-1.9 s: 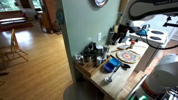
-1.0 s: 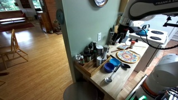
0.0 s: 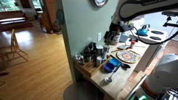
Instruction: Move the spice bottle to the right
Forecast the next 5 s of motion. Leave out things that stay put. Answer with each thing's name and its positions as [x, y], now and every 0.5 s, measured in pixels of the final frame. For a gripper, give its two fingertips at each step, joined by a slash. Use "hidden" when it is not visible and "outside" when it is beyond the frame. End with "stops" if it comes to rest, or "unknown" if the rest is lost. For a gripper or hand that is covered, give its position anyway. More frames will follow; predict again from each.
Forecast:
tall black spice grinder with silver top: [95, 48] [95, 48] [95, 48] [95, 48] [95, 48] [95, 48] [95, 48] [95, 48] [95, 48] [95, 47] [97, 42]
gripper: [111, 40]/[105, 43] [106, 40]/[101, 42] [103, 40]/[98, 42] [101, 41]/[96, 43] [99, 41]/[94, 44] [98, 42]/[93, 44] [98, 42]/[93, 45] [97, 43]/[93, 45] [96, 43]/[93, 45] [96, 43]/[93, 45] [96, 39]/[93, 40]

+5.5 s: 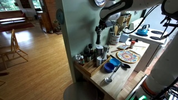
tall black spice grinder with silver top: [98, 37] [101, 37] [103, 36] [107, 33] [111, 32] [115, 34] [120, 37] [118, 39] [116, 41] [116, 42] [116, 42]
gripper: [100, 32]/[97, 34] [106, 31]/[102, 32] [105, 31]/[102, 32] [109, 29]/[105, 30] [114, 28]/[110, 28] [117, 30]/[113, 30] [123, 34]/[119, 34] [121, 36]/[117, 37] [118, 38]/[115, 38] [118, 39]/[115, 40] [119, 39]/[114, 40]

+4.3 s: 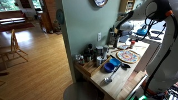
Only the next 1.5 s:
gripper: [118, 38]/[115, 39] [118, 40]/[115, 40] [120, 38]/[114, 39] [123, 38]/[118, 39]

